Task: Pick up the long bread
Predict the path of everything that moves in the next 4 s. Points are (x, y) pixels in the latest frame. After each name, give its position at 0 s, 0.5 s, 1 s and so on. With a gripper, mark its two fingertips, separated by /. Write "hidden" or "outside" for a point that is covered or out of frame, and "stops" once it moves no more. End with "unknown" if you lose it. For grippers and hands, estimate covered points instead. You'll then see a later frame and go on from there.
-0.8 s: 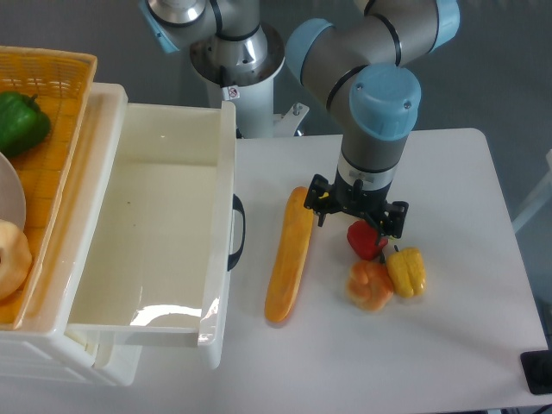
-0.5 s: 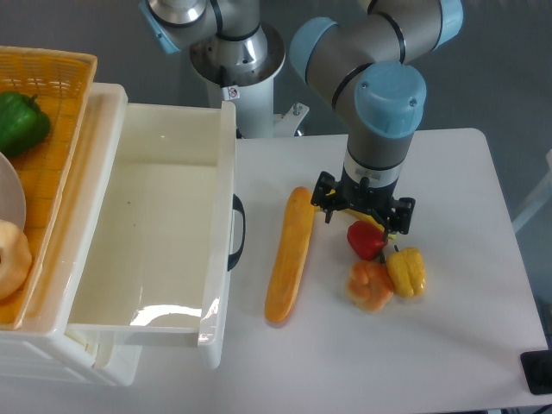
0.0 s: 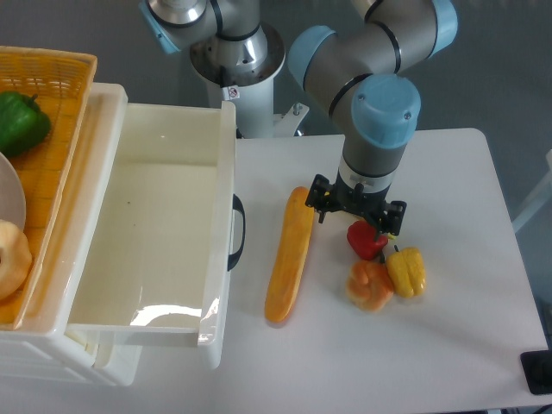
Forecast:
long bread: (290, 254) (290, 254) (290, 254) (290, 254) (290, 254) (287, 254) (285, 254) (297, 259) (304, 261)
gripper: (374, 236)/(325, 219) (359, 249)/(312, 234) (340, 256)/(295, 240) (324, 257)/(283, 240) (311, 262)/(271, 246) (309, 262)/(271, 247) (290, 256)/(289, 256) (297, 259)/(297, 259) (311, 265)/(311, 265)

